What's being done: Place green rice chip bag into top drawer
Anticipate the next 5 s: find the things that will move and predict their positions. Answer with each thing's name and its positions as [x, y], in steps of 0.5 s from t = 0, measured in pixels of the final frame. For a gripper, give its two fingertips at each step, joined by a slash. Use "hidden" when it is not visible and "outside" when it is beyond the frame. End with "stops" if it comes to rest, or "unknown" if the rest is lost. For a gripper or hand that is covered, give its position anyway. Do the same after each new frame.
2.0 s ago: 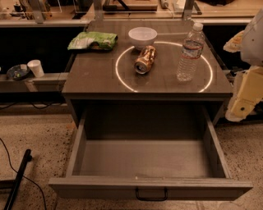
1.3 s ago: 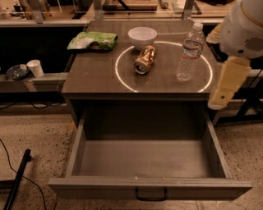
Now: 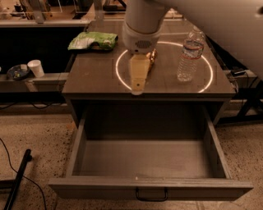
robot gripper: [137, 93]/[138, 31] [123, 76]/[123, 23] [115, 66]/[114, 18] [108, 59]/[107, 18] [98, 53]/[98, 20] [92, 49]/[92, 22] [91, 51]/[91, 25] [90, 53]/[90, 29] [88, 51]/[89, 31] [86, 46]/[87, 34] [85, 42]/[85, 36]

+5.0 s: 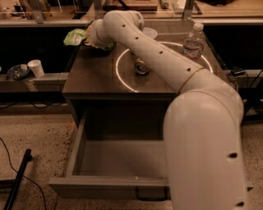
green rice chip bag: [90, 40] [80, 32] [74, 27] [72, 28] [81, 37] [92, 45] [96, 50] [115, 81] [129, 101] [141, 115] [147, 127]
robot gripper: [85, 42]/[85, 36] [76, 32]/[77, 27] [71, 27]/[72, 23] [70, 29]/[70, 24] [81, 38]/[80, 33] [92, 46]/[92, 40] [97, 52]/[96, 45] [116, 83]/[115, 75] [131, 102]/[129, 94] [143, 116]/[142, 109] [150, 128]/[148, 121]

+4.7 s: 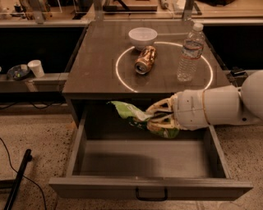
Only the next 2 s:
green rice chip bag: [145, 120] [148, 131] [151, 142] [150, 153] [141, 167]
robot gripper: [148, 121]/[146, 114] [151, 131]/[149, 124] [155, 142]/[152, 135] [162, 153]/[152, 136] [175, 167]/[147, 119]

